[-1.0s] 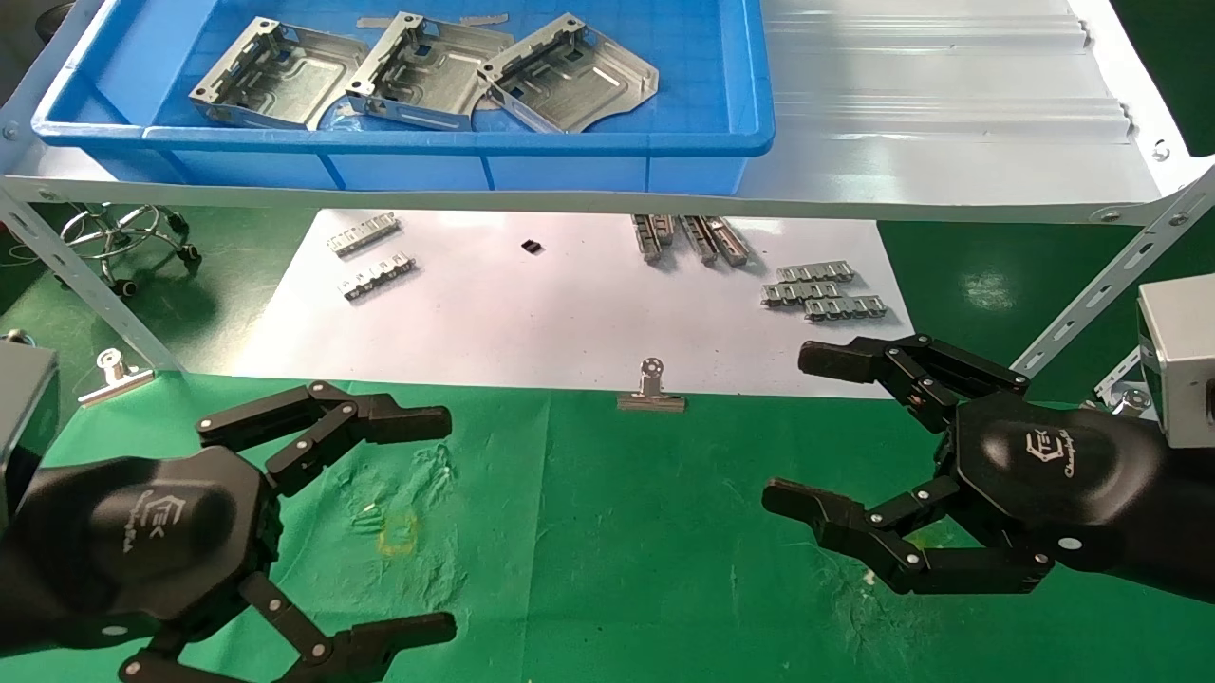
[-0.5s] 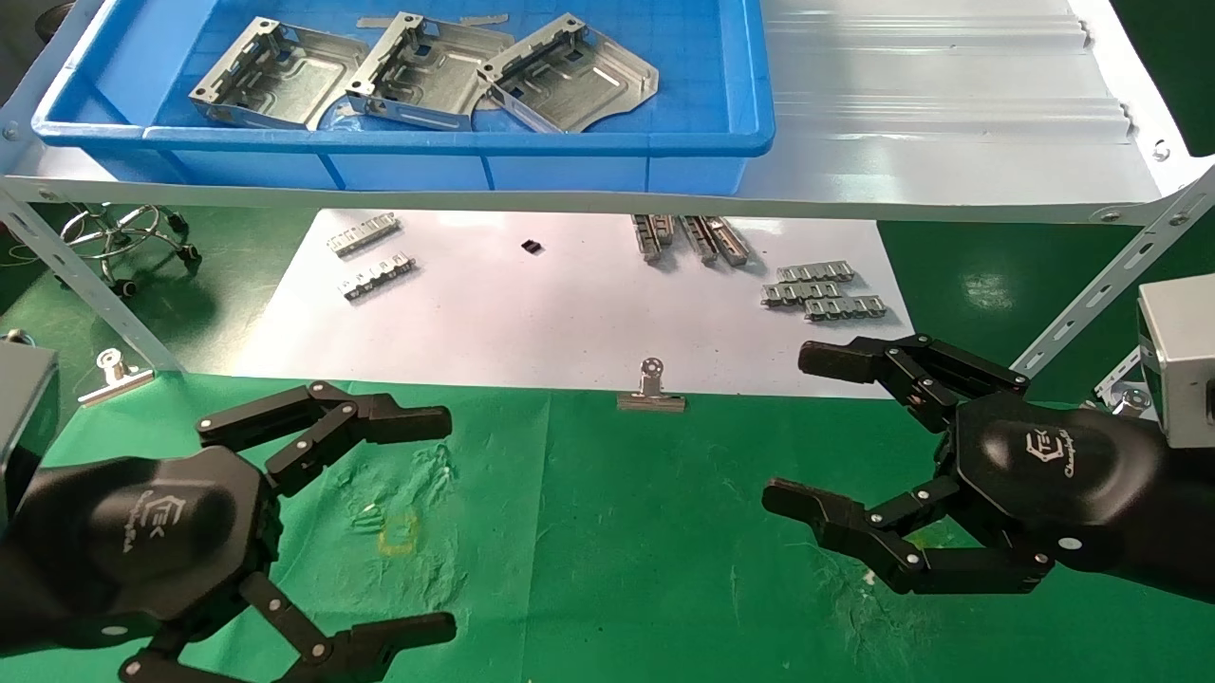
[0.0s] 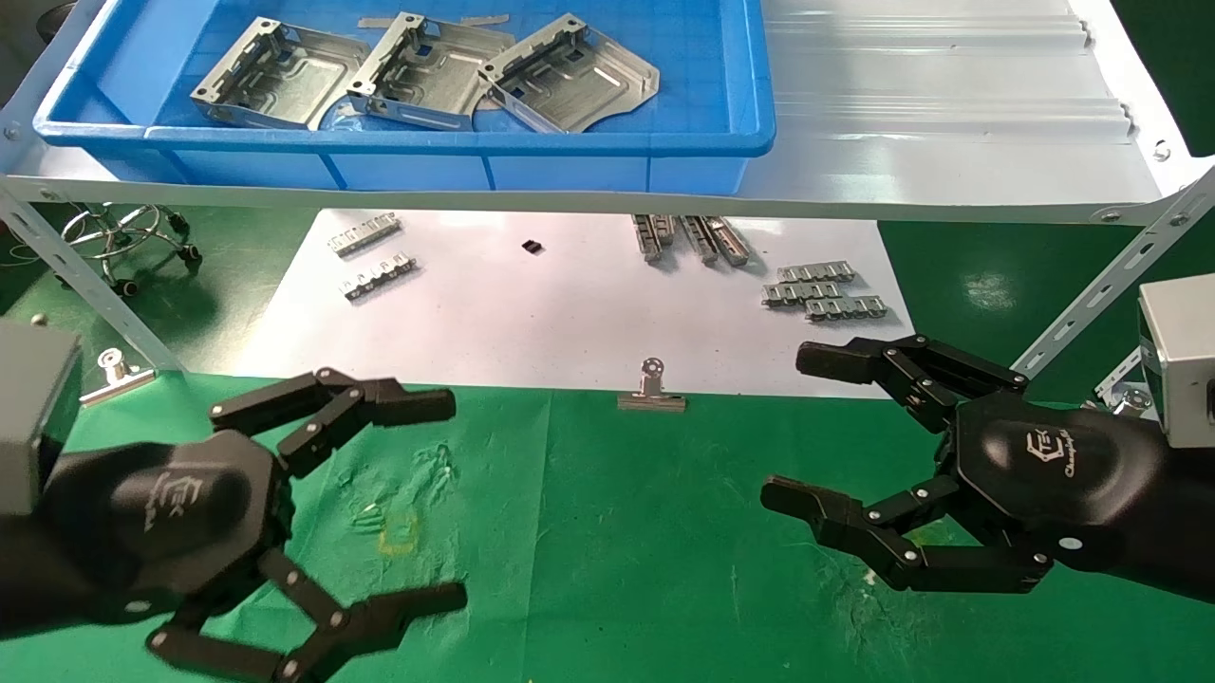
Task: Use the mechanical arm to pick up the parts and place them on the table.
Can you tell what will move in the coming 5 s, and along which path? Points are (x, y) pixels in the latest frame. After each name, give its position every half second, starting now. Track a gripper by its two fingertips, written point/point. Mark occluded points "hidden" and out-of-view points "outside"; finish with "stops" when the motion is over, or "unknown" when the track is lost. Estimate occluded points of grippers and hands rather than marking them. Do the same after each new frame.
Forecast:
stamped metal bracket: (279, 76) (279, 76) (279, 76) (279, 76) (279, 76) (278, 75) (274, 69) (269, 63) (264, 20) (309, 41) (367, 212)
robot's left gripper: (428, 561)/(422, 414) (460, 294)/(421, 200) (406, 86)/(343, 35) (335, 43)/(266, 3) (304, 55)/(233, 16) (295, 68)/(226, 30) (284, 69)/(235, 42) (263, 47)/(242, 35) outside outside (378, 166)/(373, 150)
robot's right gripper: (721, 486)/(750, 357) (713, 469)/(738, 365) (705, 435)/(718, 386) (706, 415)/(709, 403) stops

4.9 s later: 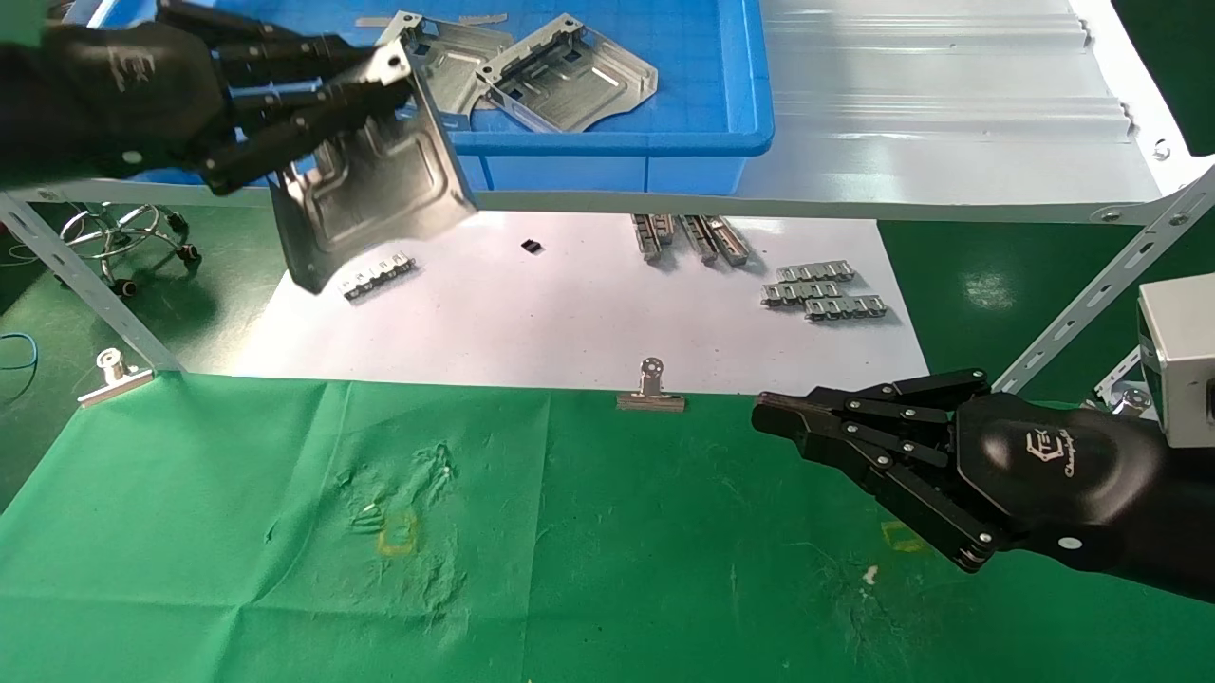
stamped metal bracket: (366, 173) (368, 371) (370, 569) (375, 562) (379, 555) stops
robot's left gripper: (370, 115)/(365, 99) (407, 417)/(408, 401) (406, 533)/(409, 519) (413, 538)/(415, 526) (417, 524)/(420, 509) (412, 515)/(417, 474) (420, 523)/(422, 443) (432, 525)/(428, 421) (432, 537)/(425, 418) (418, 596)/(418, 446) (405, 660)/(415, 480)
robot's right gripper: (707, 412)/(708, 406) (707, 412)/(708, 406) (707, 412)/(708, 406) (707, 412)/(708, 406) (707, 412)/(708, 406) (707, 412)/(708, 406) (707, 413)/(709, 405) (705, 427)/(714, 393) (709, 458)/(730, 371) (719, 482)/(747, 358) (722, 487)/(752, 356)

